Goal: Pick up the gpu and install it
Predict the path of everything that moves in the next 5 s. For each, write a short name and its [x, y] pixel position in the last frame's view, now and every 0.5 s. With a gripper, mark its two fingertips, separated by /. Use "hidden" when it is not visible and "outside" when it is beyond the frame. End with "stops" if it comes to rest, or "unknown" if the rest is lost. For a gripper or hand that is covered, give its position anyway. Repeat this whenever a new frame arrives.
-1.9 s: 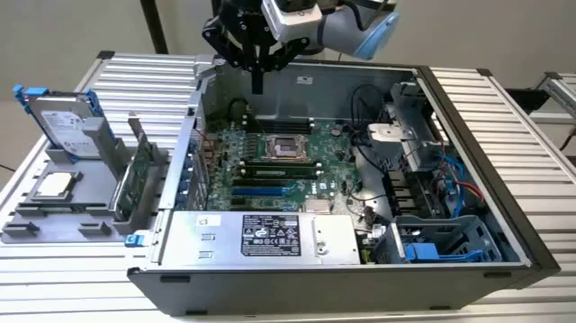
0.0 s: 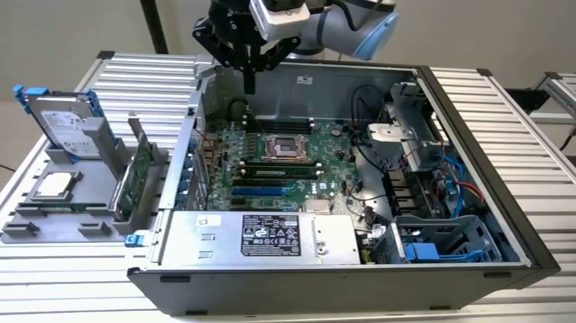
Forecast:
gripper: [250, 90]/[250, 90] [242, 90]/[242, 90] [234, 90]/[234, 90] [227, 90]/[227, 90] [221, 89]/[221, 89] [215, 89]/[215, 89] [208, 89]/[208, 89] [202, 89]/[202, 89] [194, 89]/[194, 89] [188, 89]/[188, 89] [183, 90]/[183, 90]

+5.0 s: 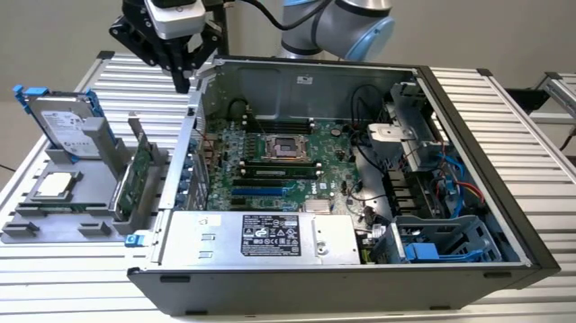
gripper: [183, 90]/[183, 90] [179, 91]/[179, 91] [174, 93]/[174, 93] [169, 95]/[169, 95] [163, 97]/[163, 97] [157, 99]/[157, 99] [149, 101]/[149, 101] [140, 102]/[140, 102] [132, 104]/[132, 104] [123, 105]/[123, 105] [114, 107]/[114, 107]

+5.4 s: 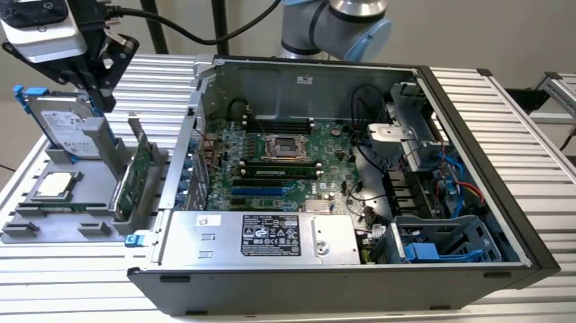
gripper: [107, 108]/[107, 108] [98, 110]/[98, 110] [91, 112]/[91, 112] [85, 113]/[85, 113] [85, 113]/[85, 113] [85, 113]/[85, 113] [97, 110]/[68, 109] [116, 107]/[42, 103] [116, 107]/[42, 103] [117, 108]/[44, 104] [119, 111]/[46, 107]

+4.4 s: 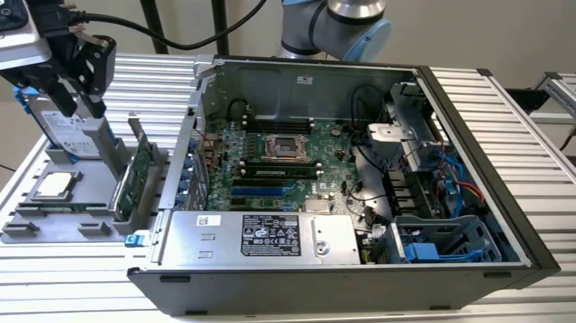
gripper: [117, 108]/[43, 104] [118, 110]/[45, 107] [120, 113]/[47, 110] [121, 115]/[49, 112] [121, 116]/[49, 114] [122, 117]/[50, 115] [122, 117]/[50, 115] [123, 119]/[51, 117] [124, 122]/[53, 120] [124, 123]/[54, 122] [125, 126]/[56, 124]

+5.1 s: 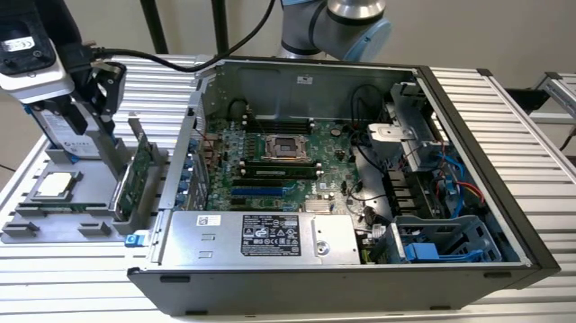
gripper: [125, 126]/[56, 124] [126, 128]/[57, 126] [127, 130]/[59, 129] [128, 132]/[60, 131] [129, 134]/[61, 133] [130, 136]/[63, 134] [131, 138]/[64, 137] [131, 140]/[65, 138] [132, 142]/[66, 140] stops

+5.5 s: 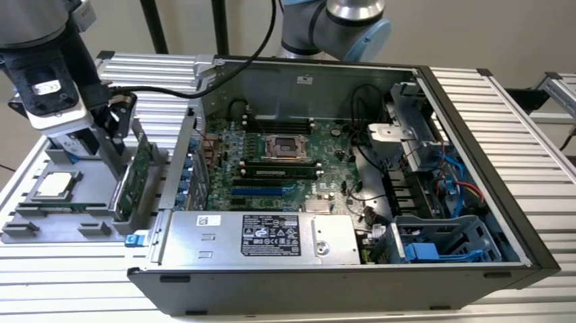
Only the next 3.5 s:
gripper: [134, 147]/[70, 146] [135, 149]/[71, 147] [136, 151]/[72, 149] [137, 153]/[74, 152] [138, 155]/[75, 154] [138, 157]/[76, 156] [139, 160]/[77, 158] [140, 162]/[78, 160]

